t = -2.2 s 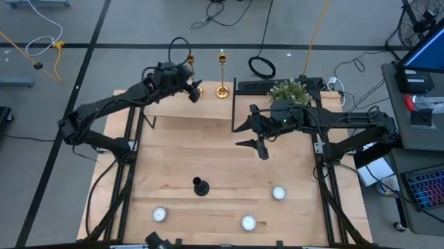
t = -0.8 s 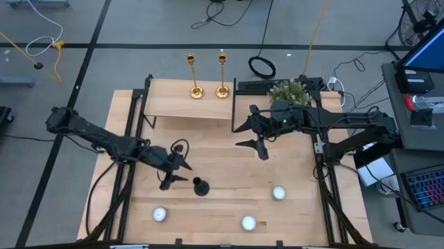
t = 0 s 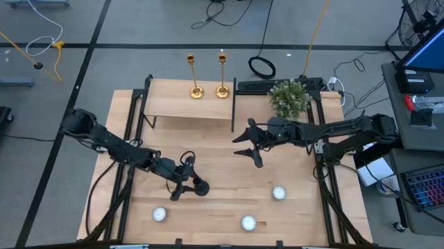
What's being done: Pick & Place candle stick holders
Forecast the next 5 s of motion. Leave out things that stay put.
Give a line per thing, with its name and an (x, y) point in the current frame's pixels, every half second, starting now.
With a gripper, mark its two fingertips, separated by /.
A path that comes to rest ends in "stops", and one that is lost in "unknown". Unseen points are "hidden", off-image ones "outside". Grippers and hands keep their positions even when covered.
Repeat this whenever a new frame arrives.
black candlestick holder: (201, 186) (201, 187) (189, 147) (167, 102) (168, 89) (166, 87) (165, 84) stops
robot's left gripper: (203, 182)/(199, 191) (203, 183)/(202, 184) (190, 144)/(190, 144) (164, 95)/(165, 96) (166, 82)/(166, 82) (162, 75)/(162, 76) (162, 74)/(164, 75) (162, 75)/(164, 76) (158, 73)/(166, 77) (155, 83)/(164, 89) (163, 122)/(166, 130)
robot's right gripper: (233, 152)/(232, 141) (235, 156)/(234, 147) (239, 166)/(237, 156) (239, 165)/(237, 155) stops

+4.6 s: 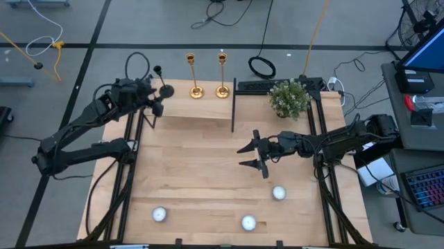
white tealight in glass holder: (160, 214) (160, 214) (160, 214) (160, 214) (160, 214) (160, 214) (171, 198) (178, 145) (172, 123) (167, 106) (167, 104)
robot's left gripper: (157, 89)/(165, 95) (166, 133)/(167, 142) (171, 169)/(167, 179) (163, 193)/(159, 203) (163, 202)/(160, 212) (163, 205)/(162, 207) (174, 192)/(174, 192) (176, 138)/(176, 138) (169, 107)/(169, 107) (160, 100)/(160, 100) (157, 98)/(157, 98)

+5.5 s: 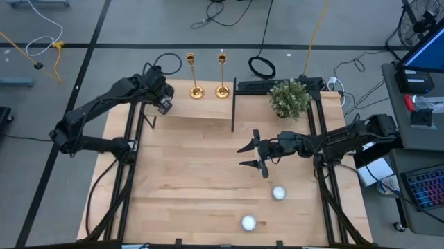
white tealight in glass holder: (248, 223) (248, 223) (248, 223) (248, 223) (248, 223) (248, 223) (248, 223) (250, 221) (253, 219) (253, 216) (238, 205)
robot's left gripper: (158, 98)/(159, 98) (160, 97)/(160, 97) (158, 96)/(162, 99) (157, 94)/(162, 98) (156, 92)/(161, 97) (171, 118)/(173, 124) (187, 148)/(186, 156) (197, 164)/(196, 172) (197, 161)/(198, 170) (196, 161)/(197, 170) (176, 151)/(178, 159)
robot's right gripper: (238, 162)/(237, 152) (238, 162)/(237, 152) (238, 162)/(237, 152) (238, 162)/(237, 152) (238, 162)/(237, 152) (242, 179)/(238, 168) (245, 196)/(242, 185) (251, 217)/(246, 207) (251, 216)/(248, 209) (250, 211)/(250, 211) (236, 200)/(236, 200)

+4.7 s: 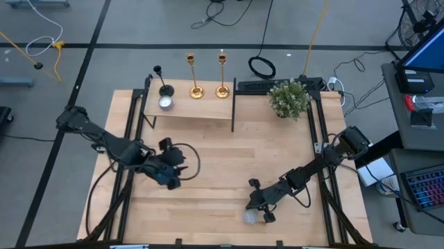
white tealight in glass holder: (250, 216) (229, 190) (202, 136) (193, 114) (192, 107) stops
robot's left gripper: (187, 159)/(189, 167) (172, 147)/(174, 155) (165, 138)/(169, 146) stops
robot's right gripper: (246, 209)/(246, 209) (223, 184)/(223, 184) (203, 131)/(203, 131) (195, 104)/(195, 104) (194, 99)/(194, 99) (194, 100)/(194, 100) (196, 99)/(196, 98) (195, 100)/(196, 98) (193, 103)/(195, 97) (202, 129)/(202, 120) (236, 157)/(235, 147)

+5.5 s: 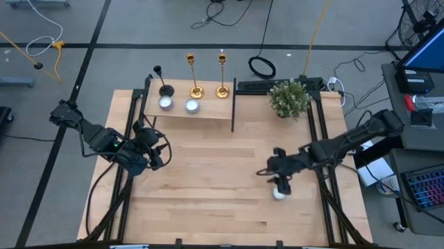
white tealight in glass holder: (279, 193) (279, 193) (273, 190) (259, 182) (232, 150) (217, 115) (218, 105) (220, 105) (223, 104) stops
robot's left gripper: (166, 135)/(169, 143) (166, 133)/(170, 141) (166, 133)/(170, 140) (166, 133)/(170, 141) (166, 133)/(170, 141) (166, 133)/(170, 141) (166, 134)/(170, 141) (166, 134)/(170, 141) (166, 134)/(170, 141) (166, 133)/(170, 141) (164, 132)/(164, 132)
robot's right gripper: (266, 180)/(265, 171) (276, 192)/(275, 183) (279, 187)/(278, 184) (260, 179)/(260, 179) (231, 142)/(231, 142) (215, 108)/(215, 108) (220, 96)/(220, 96) (221, 98)/(222, 96) (218, 103)/(221, 98) (220, 118)/(222, 111) (246, 140)/(246, 140)

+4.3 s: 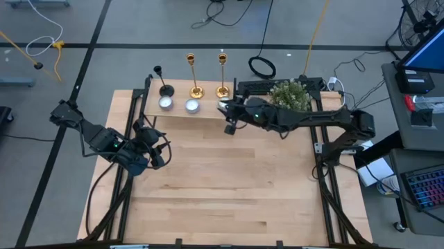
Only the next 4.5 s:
robot's left gripper: (166, 134)/(170, 141) (167, 133)/(169, 137) (157, 126)/(158, 126) (174, 145)/(174, 145) (173, 138)/(173, 138) (174, 141)/(174, 141) (176, 146)/(176, 146) stops
robot's right gripper: (217, 107)/(220, 101) (234, 136)/(234, 134) (263, 142)/(263, 141) (276, 144)/(276, 144) (279, 145)/(279, 145) (279, 146)/(279, 146) (278, 147)/(278, 147) (276, 150)/(276, 150) (276, 156)/(276, 155) (276, 156)/(276, 155)

